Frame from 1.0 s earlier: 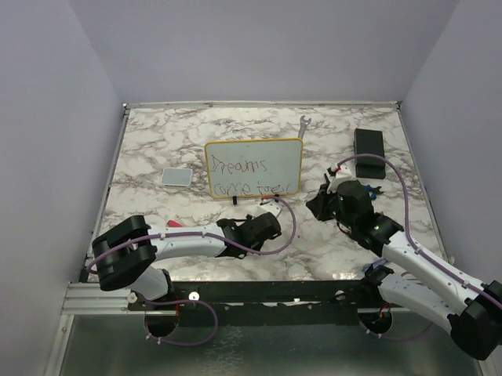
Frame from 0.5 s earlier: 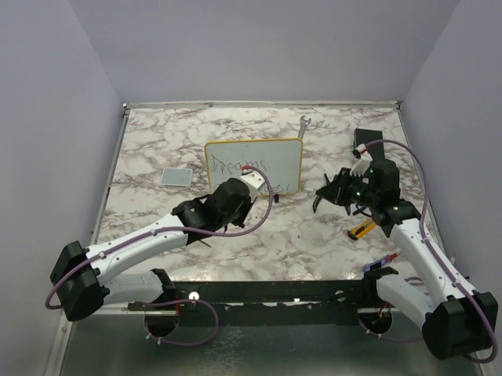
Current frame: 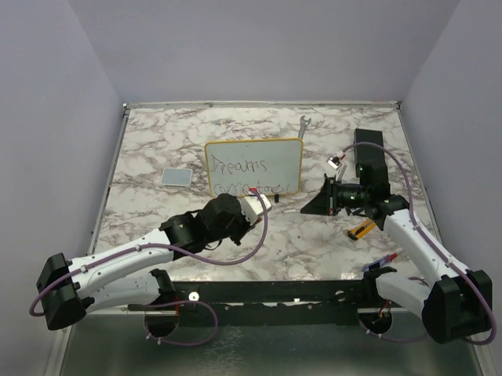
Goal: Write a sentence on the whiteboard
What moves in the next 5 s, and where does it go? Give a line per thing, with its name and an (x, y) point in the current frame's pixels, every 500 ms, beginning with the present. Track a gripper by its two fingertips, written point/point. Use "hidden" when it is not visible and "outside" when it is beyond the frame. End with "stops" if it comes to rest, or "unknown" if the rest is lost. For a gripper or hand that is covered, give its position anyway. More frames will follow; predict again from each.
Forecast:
white marker pen: (300, 211) (291, 222) (288, 225) (286, 227) (285, 228) (284, 229) (282, 230) (276, 234) hidden hidden hidden
red marker cap: (258, 221) (263, 229) (265, 231) (265, 233) (265, 234) (266, 235) (266, 237) (261, 241) hidden hidden hidden
robot's left gripper: (254, 225)/(254, 225) (259, 233)/(259, 233) (261, 236)/(261, 237) (261, 237)/(261, 238) (262, 238)/(262, 238) (263, 239)/(263, 239) (263, 240)/(263, 240) (259, 244)/(259, 244) (253, 248)/(253, 248) (249, 243)/(252, 250) (245, 207)/(263, 231)
robot's right gripper: (301, 211)/(302, 211) (294, 221)/(294, 221) (292, 223)/(292, 223) (290, 226)/(290, 226) (288, 227)/(288, 227) (285, 229)/(285, 228) (280, 232)/(280, 232) (273, 236)/(273, 236) (266, 241)/(266, 241) (262, 240)/(262, 240) (276, 214)/(276, 214)

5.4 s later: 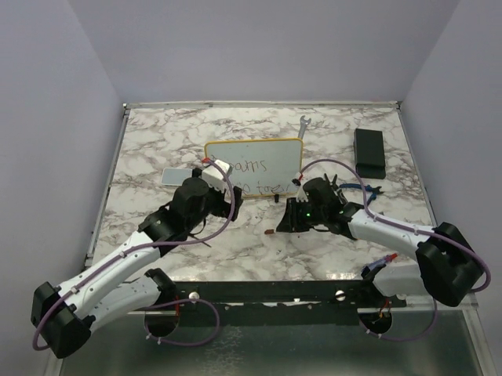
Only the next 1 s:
white marker pen: (288, 231) (283, 242) (283, 243)
robot's left gripper: (217, 187)/(242, 200) (163, 176)/(192, 172) (137, 173)/(168, 163)
robot's right gripper: (277, 229)/(282, 228) (296, 202)/(319, 204) (347, 163)/(375, 169)

